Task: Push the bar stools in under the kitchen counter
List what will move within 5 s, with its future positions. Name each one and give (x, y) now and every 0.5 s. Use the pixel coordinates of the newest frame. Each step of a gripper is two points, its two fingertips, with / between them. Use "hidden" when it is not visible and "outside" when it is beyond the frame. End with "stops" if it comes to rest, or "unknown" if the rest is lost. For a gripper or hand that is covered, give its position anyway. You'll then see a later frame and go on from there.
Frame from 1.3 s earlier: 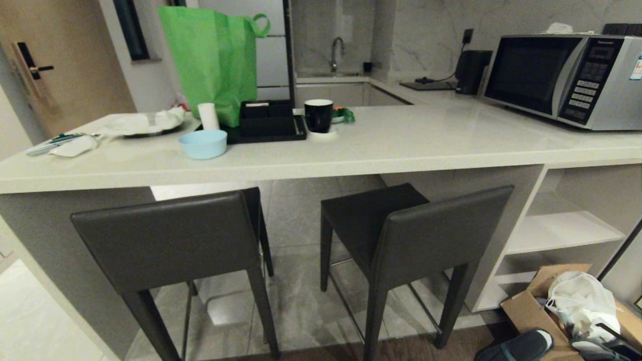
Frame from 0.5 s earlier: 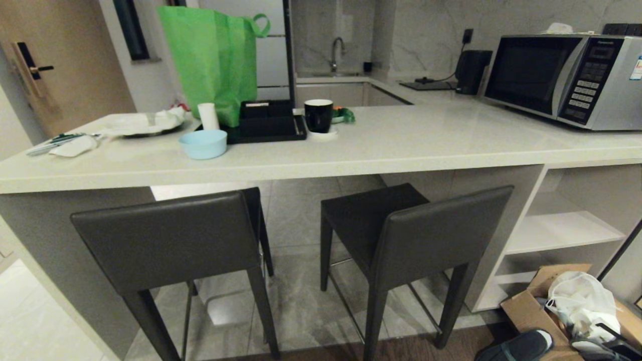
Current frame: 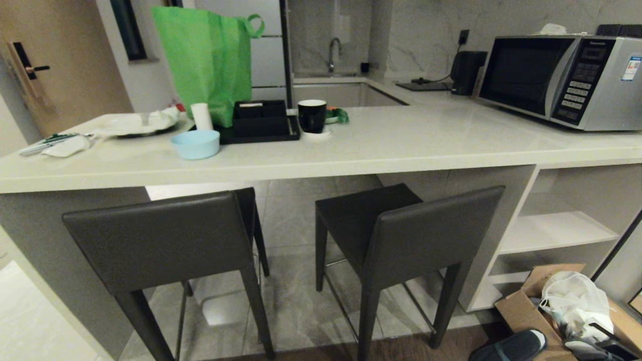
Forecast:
dark grey bar stool: (404, 253) (376, 255) (348, 257) (321, 258) (321, 249) (320, 239) (320, 230) (320, 230) (319, 250) (319, 263) (319, 263)

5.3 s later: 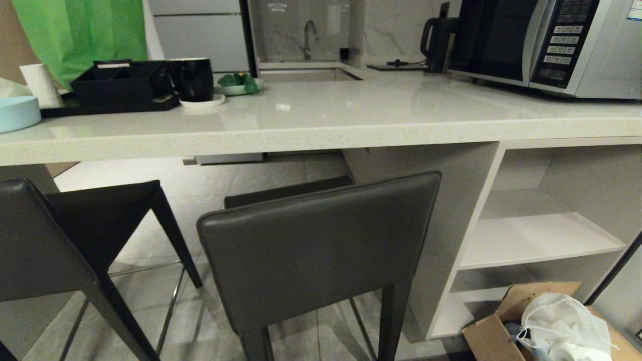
robot's left gripper: outside outside outside outside/(45, 358) (43, 282)/(107, 296) (79, 289)/(136, 309) (127, 300)/(163, 358) (169, 265)/(206, 311) (200, 255)/(238, 289) (213, 237)/(252, 266) (229, 223)/(267, 248)
robot's right gripper: outside outside outside outside (570, 271)/(614, 244) (521, 239)/(559, 217) (496, 268)/(492, 227) (468, 231)/(464, 199) (440, 227)/(438, 200) (416, 214)/(415, 190) (411, 228)/(409, 200)

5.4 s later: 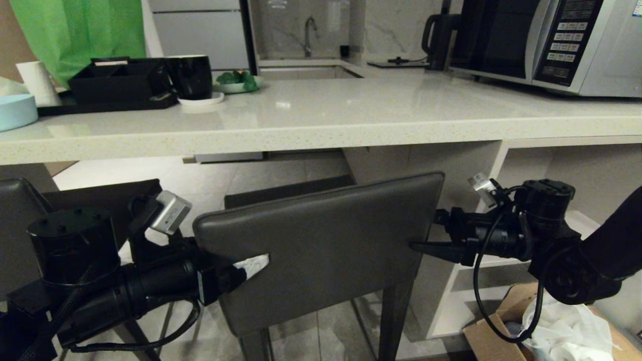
robot's left gripper: (238, 226)/(276, 248) (239, 218)/(276, 235) (241, 211)/(278, 228) (239, 210)/(271, 237) (241, 217)/(275, 243) (242, 221)/(276, 249) (245, 229)/(279, 257) (244, 229)/(279, 257) (247, 230)/(282, 260) (249, 229)/(285, 259) (249, 228)/(286, 257)
robot's right gripper: (412, 236)/(409, 204) (414, 255)/(407, 215) (416, 246)/(409, 208) (409, 226)/(412, 203) (402, 237)/(406, 215) (394, 239)/(398, 216) (392, 242)/(396, 218) (392, 242)/(395, 218) (386, 243)/(391, 218) stops

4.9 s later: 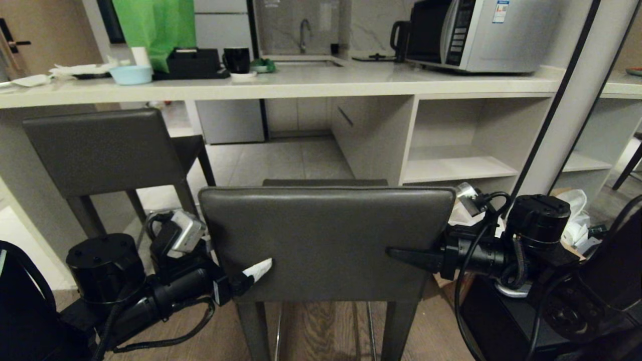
dark grey bar stool: (326, 262) (325, 264) (322, 259) (319, 267) (309, 269) stops
robot's left gripper: (251, 228)/(287, 258) (248, 225)/(286, 254) (257, 230)/(296, 265) (234, 208)/(274, 236) (198, 214)/(240, 239) (172, 216)/(219, 248) (40, 182)/(104, 194) outside outside outside outside
robot's right gripper: (386, 245)/(391, 220) (387, 247)/(392, 221) (381, 226)/(391, 205) (399, 236)/(407, 214) (450, 224)/(455, 206) (470, 231)/(475, 211) (552, 152)/(583, 141) outside outside outside outside

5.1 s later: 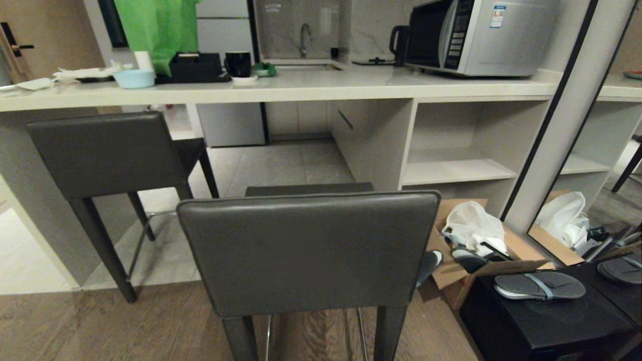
dark grey bar stool: (309, 270) (309, 270) (309, 270) (309, 270) (309, 270) (309, 270) (309, 270) (311, 260) (322, 260) (370, 260) (417, 261)

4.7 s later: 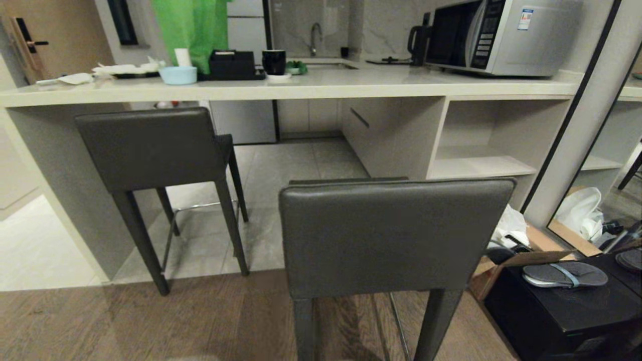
dark grey bar stool: (389, 261) (432, 261) (470, 261) (498, 260) (515, 259) (524, 259) (535, 268) (547, 279) (552, 280) (559, 279) (567, 284)

